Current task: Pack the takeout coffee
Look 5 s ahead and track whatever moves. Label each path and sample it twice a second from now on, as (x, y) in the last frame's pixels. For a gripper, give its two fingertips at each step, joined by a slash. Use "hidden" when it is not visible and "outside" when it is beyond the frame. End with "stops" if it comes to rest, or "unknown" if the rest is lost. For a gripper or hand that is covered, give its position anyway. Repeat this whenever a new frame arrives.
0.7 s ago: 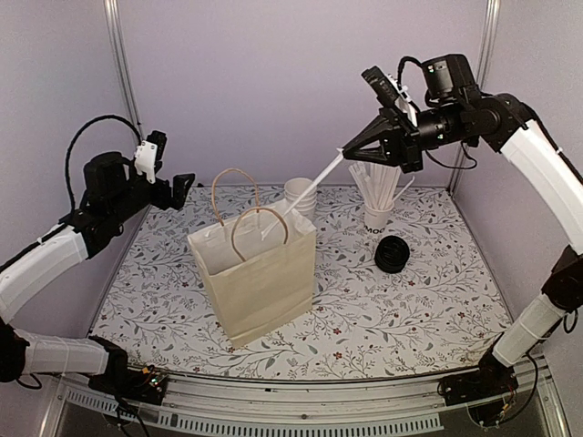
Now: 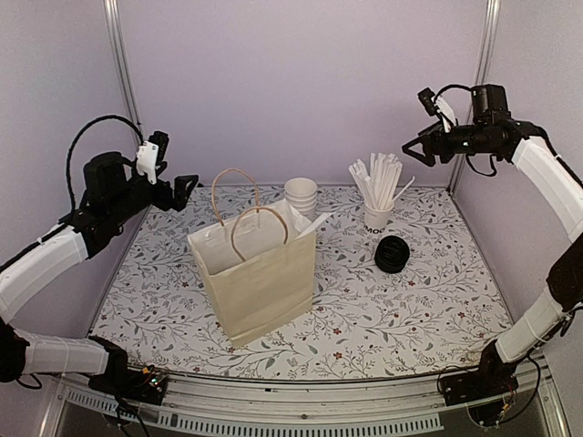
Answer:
white paper-wrapped straw: (287, 246) (287, 246) (287, 246) (287, 246) (287, 246) (287, 246) (287, 246) (287, 246) (282, 236) (276, 224) (269, 220)
white paper-wrapped straw: (391, 203) (391, 203) (390, 202) (396, 184) (388, 160) (367, 155) (320, 191) (273, 227) (257, 239) (251, 243) (248, 246)
robot's right gripper: (403, 149)/(419, 137) (412, 181)/(430, 176) (411, 182)/(415, 181) (421, 163)/(421, 163) (443, 121)/(443, 121) (394, 132)/(394, 132) (299, 179)/(297, 174) (326, 202)/(324, 181) (332, 222)/(327, 203) (316, 203)/(316, 203) (309, 178)/(309, 177)

